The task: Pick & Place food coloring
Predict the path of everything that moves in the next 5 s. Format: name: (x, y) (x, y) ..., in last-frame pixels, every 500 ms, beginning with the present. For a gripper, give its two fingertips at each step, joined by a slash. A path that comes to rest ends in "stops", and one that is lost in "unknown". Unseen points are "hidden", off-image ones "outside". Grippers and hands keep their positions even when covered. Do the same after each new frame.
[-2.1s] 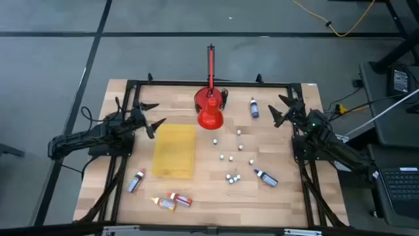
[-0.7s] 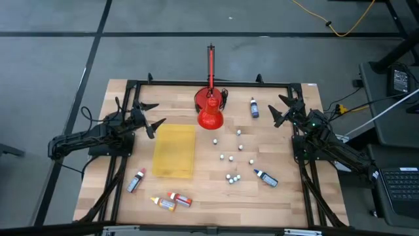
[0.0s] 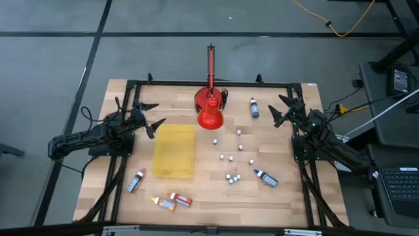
robot's right gripper: (269, 105)/(279, 95) (269, 105)/(279, 95) (269, 105)/(279, 95) (269, 105)/(279, 95) (272, 102)/(280, 96) (275, 87)/(288, 88) (261, 83)/(277, 84) (249, 97)/(264, 97) (248, 111)/(263, 111) (245, 115)/(260, 113) (249, 115)/(258, 114)

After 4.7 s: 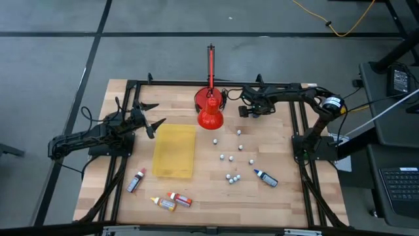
purple-capped food coloring bottle: (254, 108) hidden hidden (243, 60) (227, 60) (190, 83) (177, 107) (175, 119) (176, 127) (177, 132) (178, 134)
robot's left gripper: (160, 105)/(166, 119) (160, 105)/(166, 119) (160, 105)/(166, 119) (160, 105)/(166, 119) (160, 105)/(166, 119) (160, 105)/(166, 119) (160, 107)/(165, 116) (164, 113)/(163, 123) (160, 110)/(155, 124) (171, 114)/(166, 130) (180, 126)/(175, 140)
robot's right gripper: (246, 115)/(260, 114) (251, 115)/(257, 115) (251, 111)/(256, 111) (244, 80)/(249, 79) (224, 73)/(229, 69) (188, 96)/(191, 91) (173, 118)/(176, 113) (174, 130)/(177, 124) (175, 136)/(178, 130) (178, 142)/(180, 136) (180, 145)/(182, 139)

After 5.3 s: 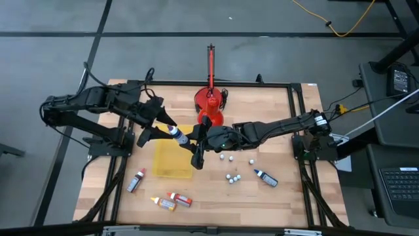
purple-capped food coloring bottle: (178, 135) (179, 136) (179, 137) (174, 132) (169, 128) (168, 128) (167, 127) (167, 128) (167, 129) stops
robot's left gripper: (177, 126)/(174, 137) (176, 130)/(174, 137) (177, 131)/(175, 136) (171, 128)/(169, 133) (167, 117)/(167, 122) (165, 109)/(167, 115) (166, 120)/(168, 125) (164, 126)/(166, 129) (163, 127)/(166, 131) (164, 127)/(167, 132) (162, 121)/(168, 129)

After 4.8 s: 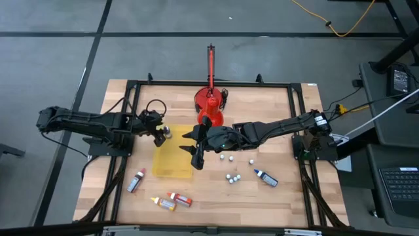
robot's left gripper: (163, 124)/(168, 131) (154, 113)/(162, 120) (143, 116)/(151, 122) (145, 132)/(154, 138) (148, 146)/(155, 154) (157, 156)/(161, 165) (170, 146)/(171, 160) (175, 146)/(173, 160) stops
robot's right gripper: (180, 147)/(183, 137) (180, 147)/(183, 137) (180, 147)/(183, 137) (180, 147)/(183, 137) (180, 147)/(183, 137) (179, 147)/(182, 137) (178, 149)/(181, 140) (199, 158)/(202, 149) (238, 159)/(243, 151) (261, 170)/(267, 157) (273, 181)/(279, 170)

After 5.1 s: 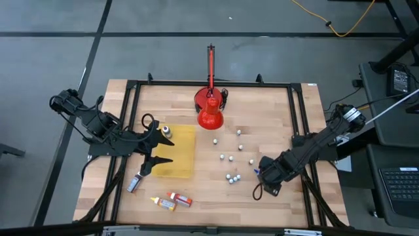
blue-capped food coloring bottle: (266, 178) (266, 178) (266, 178) (265, 178) (256, 175) (238, 162) (219, 147) (201, 139) (185, 136) stops
robot's left gripper: (175, 146)/(173, 160) (175, 146)/(173, 160) (175, 146)/(173, 160) (175, 146)/(173, 160) (175, 146)/(173, 161) (175, 146)/(173, 161) (176, 145)/(175, 160) (179, 136)/(176, 151) (183, 124)/(181, 140) (183, 127)/(182, 139) (181, 129)/(181, 137)
robot's right gripper: (272, 184)/(278, 173) (271, 186)/(276, 176) (269, 186)/(275, 177) (271, 187)/(273, 182) (260, 183)/(263, 179) (241, 169)/(243, 165) (220, 152)/(223, 147) (201, 147)/(204, 142) (184, 142)/(187, 136) stops

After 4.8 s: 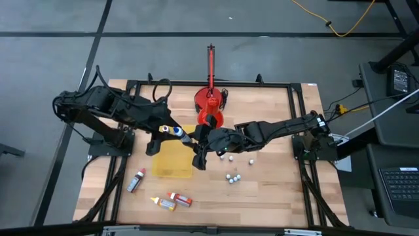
blue-capped food coloring bottle: (183, 136) (183, 136) (184, 138) (184, 127) (184, 116) (183, 114) (181, 113) (180, 119) (179, 129) (178, 131) (177, 132)
robot's left gripper: (181, 128)/(181, 138) (182, 130)/(181, 137) (182, 131)/(182, 138) (181, 125)/(180, 132) (181, 109)/(182, 115) (187, 105)/(188, 110) (180, 103)/(182, 108) (179, 118)/(181, 122) (179, 127)/(181, 131) (178, 126)/(179, 131) (176, 124)/(180, 132)
robot's right gripper: (184, 143)/(186, 137) (183, 143)/(186, 137) (187, 147)/(191, 135) (221, 155)/(228, 139) (237, 184)/(240, 167) (228, 193)/(230, 176) stops

